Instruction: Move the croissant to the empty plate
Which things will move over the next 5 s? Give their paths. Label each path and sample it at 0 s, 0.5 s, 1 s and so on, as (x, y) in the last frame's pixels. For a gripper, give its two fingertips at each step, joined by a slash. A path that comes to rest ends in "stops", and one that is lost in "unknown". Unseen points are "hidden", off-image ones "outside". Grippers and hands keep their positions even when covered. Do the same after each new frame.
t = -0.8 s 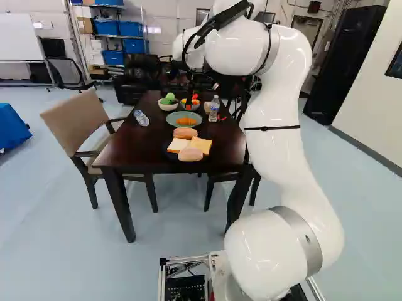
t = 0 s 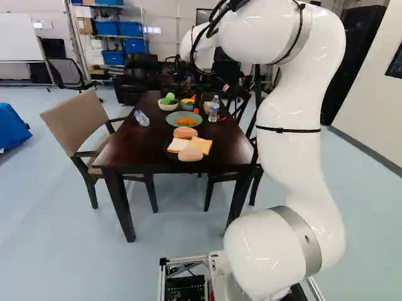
robot's right gripper: (196, 114)/(200, 100) (201, 117)/(205, 102) (206, 120)/(210, 105) (211, 123)/(215, 108) (217, 127)/(221, 111) (223, 131)/(228, 114) stops

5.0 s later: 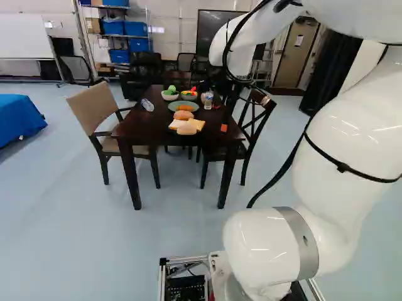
robot's right gripper: (223, 131)/(228, 114) (223, 131)/(228, 114) (223, 131)/(228, 114) (222, 132)/(228, 115) (220, 133)/(228, 116) (216, 136)/(228, 118) (212, 138)/(228, 121) (208, 139)/(229, 125) (207, 139)/(230, 130) (207, 138)/(232, 133) (207, 138)/(234, 136)

